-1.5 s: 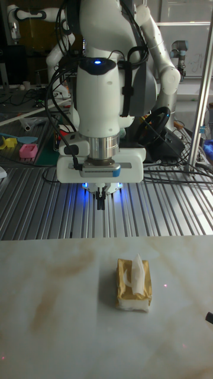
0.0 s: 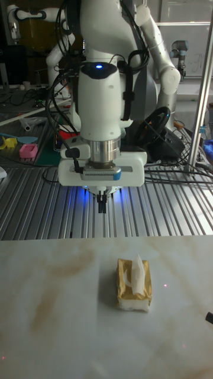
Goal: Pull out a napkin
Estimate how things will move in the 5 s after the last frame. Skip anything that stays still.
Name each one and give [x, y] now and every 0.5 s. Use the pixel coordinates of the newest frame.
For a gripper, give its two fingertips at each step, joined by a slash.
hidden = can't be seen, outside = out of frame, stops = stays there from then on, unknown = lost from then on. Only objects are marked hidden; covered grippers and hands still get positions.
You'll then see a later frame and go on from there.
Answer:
robot gripper: [100, 212]/[104, 212] [108, 219]/[112, 219] [115, 225]/[119, 225] [122, 231]/[126, 231] [125, 236]/[129, 236] [130, 241]/[134, 242] [135, 247]/[139, 247] [139, 252]/[143, 252] [140, 255]/[144, 255] [141, 258]/[145, 259] [141, 260]/[145, 261]

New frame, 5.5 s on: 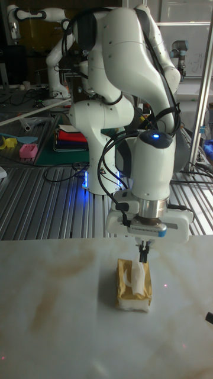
robot gripper: [141, 262]/[145, 262] [135, 261]/[151, 263] [129, 260]/[157, 264] [125, 260]/[160, 265] [125, 261]/[160, 266] [124, 263]/[159, 267] [122, 263]/[157, 267] [121, 264]/[156, 267] stops

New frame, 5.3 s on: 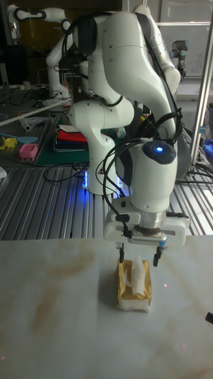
robot gripper: [121, 262]/[155, 266] [121, 262]/[155, 266] [122, 264]/[156, 268] [123, 267]/[157, 271] [123, 269]/[157, 272] [123, 270]/[157, 272] [122, 270]/[155, 273] [121, 270]/[155, 273] [121, 271]/[155, 273] [122, 271]/[154, 273] [126, 271]/[151, 273]

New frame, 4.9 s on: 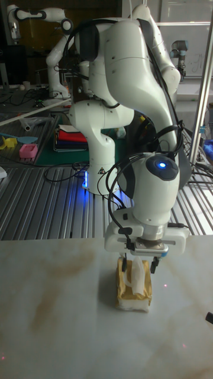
white paper napkin: [138, 276] [137, 277] [138, 278] [138, 276] [139, 274] [139, 272] [138, 269] [136, 265] [137, 262] [135, 260] [130, 258]
robot gripper: [124, 271]/[152, 273] [133, 272]/[143, 273] [136, 272]/[141, 272] [135, 268]/[139, 268] [134, 263]/[138, 263] [132, 258]/[136, 258] [134, 253]/[139, 253] [134, 247]/[138, 247] [132, 240]/[136, 241] [129, 237]/[133, 237] [124, 233]/[129, 233]

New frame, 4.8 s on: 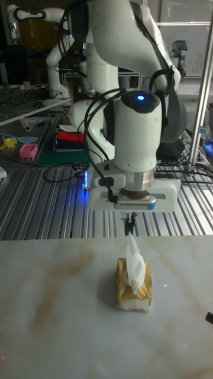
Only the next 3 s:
white paper napkin: [133, 259] [125, 257] [117, 255] [109, 259] [98, 265] [86, 271] [72, 279]
robot gripper: [127, 235]/[131, 235] [121, 230]/[125, 230] [115, 225]/[119, 226] [102, 231]/[107, 231] [87, 237]/[91, 237] [73, 243]/[78, 243] [63, 249]/[68, 249]

